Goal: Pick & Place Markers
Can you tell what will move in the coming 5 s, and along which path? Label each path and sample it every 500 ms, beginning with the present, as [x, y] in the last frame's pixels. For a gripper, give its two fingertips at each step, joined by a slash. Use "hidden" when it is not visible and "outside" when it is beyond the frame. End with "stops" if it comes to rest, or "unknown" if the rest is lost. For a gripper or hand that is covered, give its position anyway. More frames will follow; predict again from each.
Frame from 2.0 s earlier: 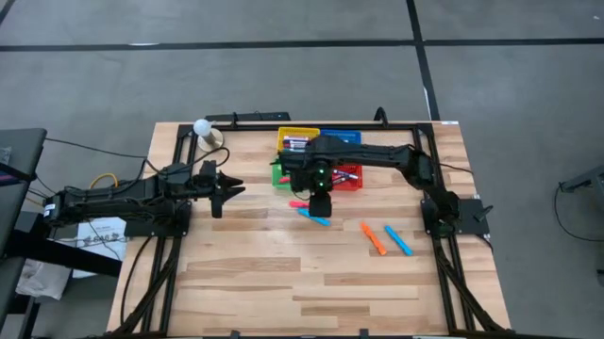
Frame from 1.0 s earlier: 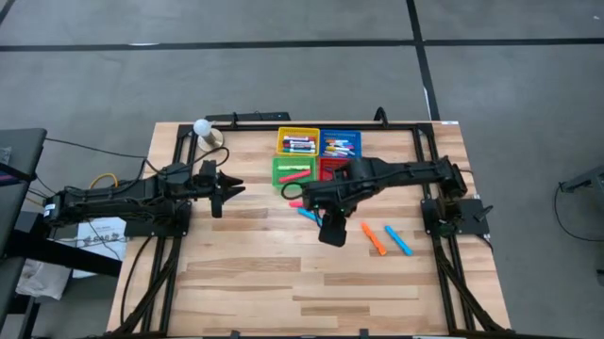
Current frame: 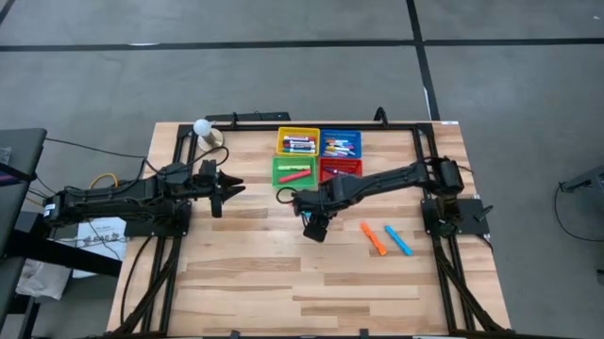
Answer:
blue marker: [313, 217] [313, 217] hidden hidden hidden [330, 207] [337, 209] [337, 205] [321, 191] [305, 177] [298, 171]
pink marker: [307, 205] [307, 205] [306, 202] [306, 197] stops
robot's right gripper: [316, 219]/[319, 213] [318, 224]/[321, 217] [315, 223]/[318, 216] [315, 226]/[317, 220] [318, 229]/[321, 222] [326, 224]/[326, 217] [336, 218]/[335, 211] [333, 217]/[333, 213] [324, 220]/[324, 217] [295, 191]/[295, 187] [282, 153]/[283, 149]

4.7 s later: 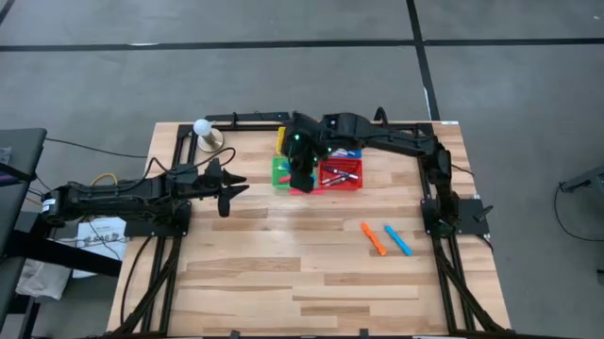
blue marker: [299, 171] [297, 170] [294, 169] [294, 171] [295, 173] [295, 178] [294, 183] hidden hidden hidden [294, 183]
robot's right gripper: [290, 173]/[291, 169] [284, 145]/[284, 142] [281, 159]/[282, 156] [286, 171]/[287, 168] [287, 175]/[287, 172] [287, 176]/[287, 171] [288, 174]/[289, 166] [304, 196]/[303, 188] [307, 204]/[308, 197] [305, 214]/[307, 207] [309, 214]/[310, 206]

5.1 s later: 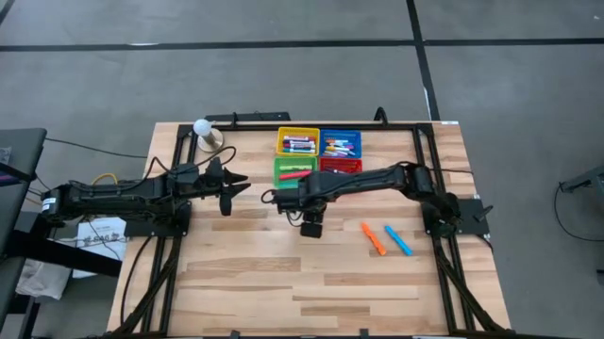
robot's right gripper: [312, 214]/[313, 206] [337, 206]/[338, 198] [326, 210]/[327, 203] [316, 206]/[317, 198] [316, 202]/[317, 195] [315, 200]/[316, 193] [314, 203]/[316, 196] [314, 204]/[316, 196] [312, 209]/[314, 201] [314, 204]/[315, 196] [315, 197]/[317, 189]

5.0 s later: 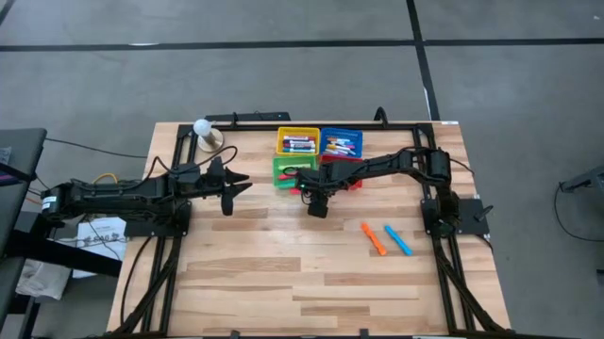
pink marker: [307, 192] hidden hidden [293, 213] [285, 217] [284, 218] [284, 218] [284, 218] [285, 212] [287, 196] [292, 166]
robot's left gripper: [251, 177]/[252, 183] [251, 177]/[253, 183] [251, 177]/[253, 183] [251, 174]/[253, 180] [252, 172]/[254, 178] [254, 174]/[256, 180] [254, 174]/[256, 180] [254, 173]/[256, 179] [254, 173]/[256, 179] [247, 162]/[250, 169] [247, 161]/[250, 167]
robot's right gripper: [315, 197]/[317, 189] [317, 203]/[319, 195] [316, 225]/[317, 217] [299, 216]/[303, 209] [285, 231]/[288, 225] [286, 225]/[289, 218] [289, 226]/[292, 219] [288, 225]/[291, 218] [289, 222]/[291, 218] [292, 205]/[293, 202] [301, 168]/[302, 164]

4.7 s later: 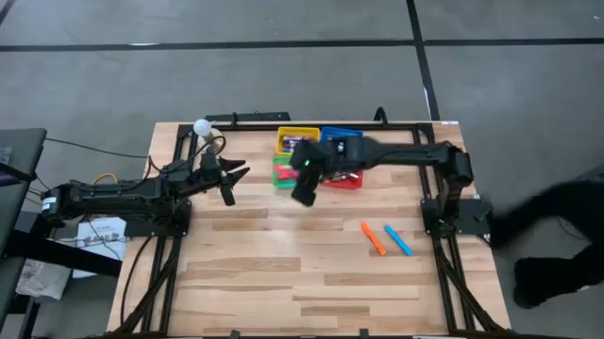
pink marker: [291, 172] [294, 160] [292, 158] [289, 161] [291, 164] [293, 168] stops
robot's left gripper: [247, 161]/[250, 168] [248, 160]/[251, 166] [248, 156]/[251, 162] [242, 149]/[246, 154] stops
robot's right gripper: [296, 183]/[297, 180] [301, 166]/[303, 162] [303, 155]/[304, 151] [298, 160]/[297, 156] [297, 171]/[297, 168] [300, 173]/[300, 169] [299, 174]/[298, 169] [300, 168]/[299, 157] [312, 182]/[316, 172] [316, 189]/[318, 177] [341, 199]/[342, 189]

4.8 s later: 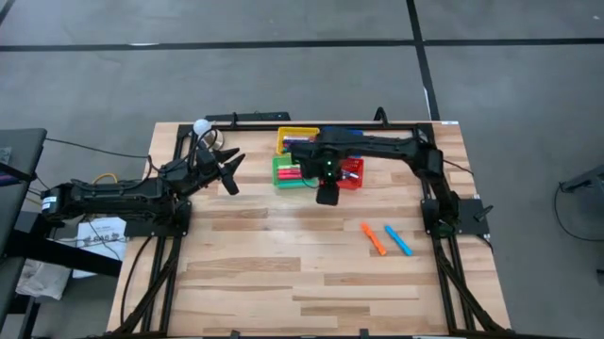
blue marker: [398, 240] [398, 240] [398, 240] [398, 240] [398, 240] [398, 240] [397, 241] [396, 238] [380, 218] [358, 195] [334, 176]
robot's right gripper: [329, 193]/[330, 182] [356, 204]/[357, 194] [393, 216]/[398, 208] [402, 233]/[410, 226] [396, 240]/[407, 233] [394, 241]/[405, 234] [392, 247]/[400, 240] [392, 241]/[394, 239] [377, 224]/[380, 222] [351, 186]/[352, 183] [331, 178]/[332, 176]

